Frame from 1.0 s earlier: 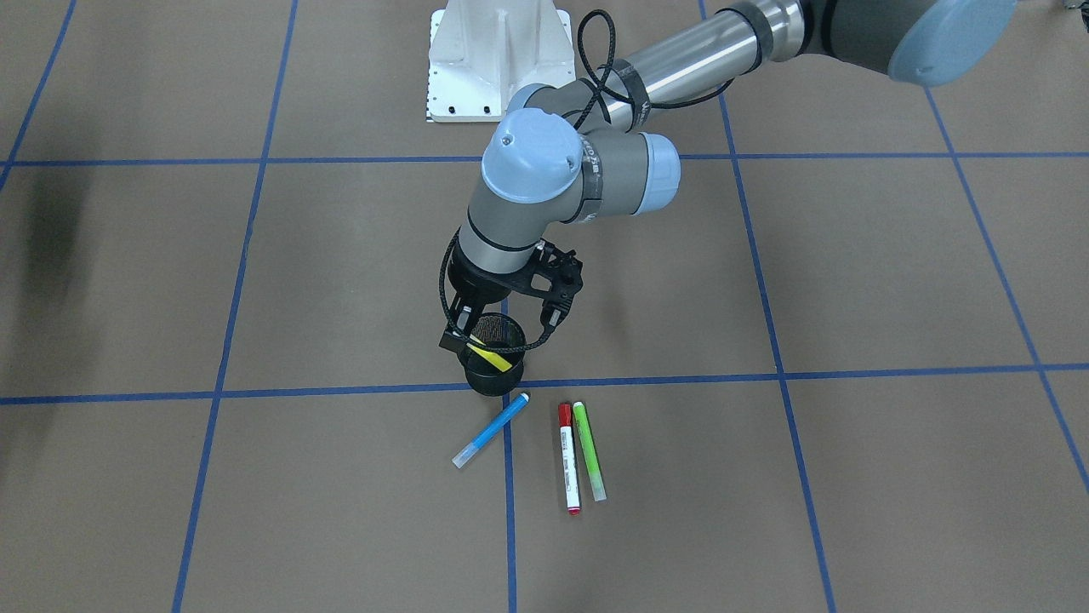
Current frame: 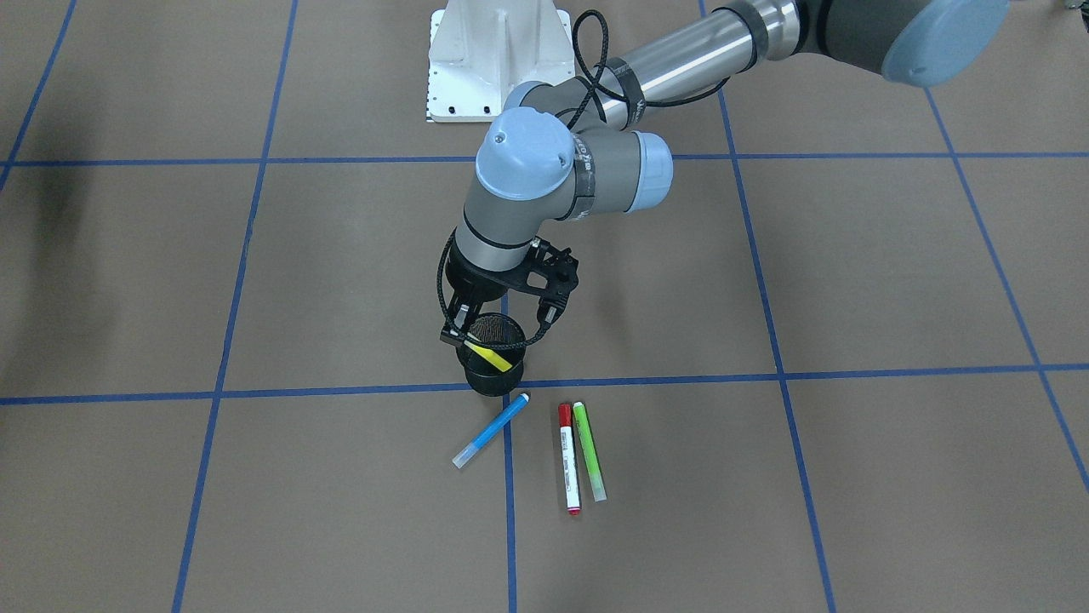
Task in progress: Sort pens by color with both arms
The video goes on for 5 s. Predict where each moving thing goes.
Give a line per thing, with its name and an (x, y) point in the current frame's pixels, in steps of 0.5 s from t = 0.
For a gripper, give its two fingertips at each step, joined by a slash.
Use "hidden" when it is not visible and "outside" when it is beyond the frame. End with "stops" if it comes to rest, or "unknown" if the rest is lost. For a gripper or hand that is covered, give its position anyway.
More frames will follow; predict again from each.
yellow marker pen: (487, 356) (487, 356) (484, 357) (472, 345) (491, 354) (532, 379) (573, 405) (602, 431) (616, 453) (627, 461) (633, 467)
robot's left gripper: (460, 317)/(449, 342) (459, 321)/(451, 339) (456, 327)/(452, 336) (441, 317)/(437, 326) (413, 277)/(407, 287) (427, 271)/(418, 279) (534, 335)/(523, 341) (586, 377)/(575, 381) (609, 416)/(597, 419) (625, 422)/(614, 425) (635, 415)/(595, 424)

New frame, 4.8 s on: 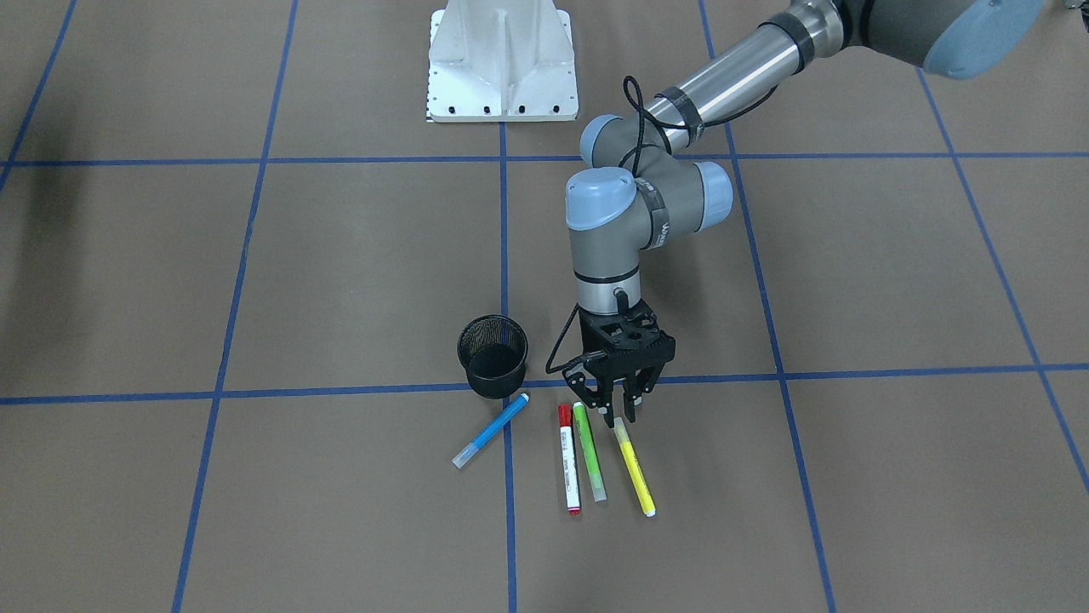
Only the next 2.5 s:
robot's left gripper: (626, 421)/(610, 425) (648, 402)/(582, 411) (762, 382)/(685, 387) (1014, 387)/(917, 386) outside outside

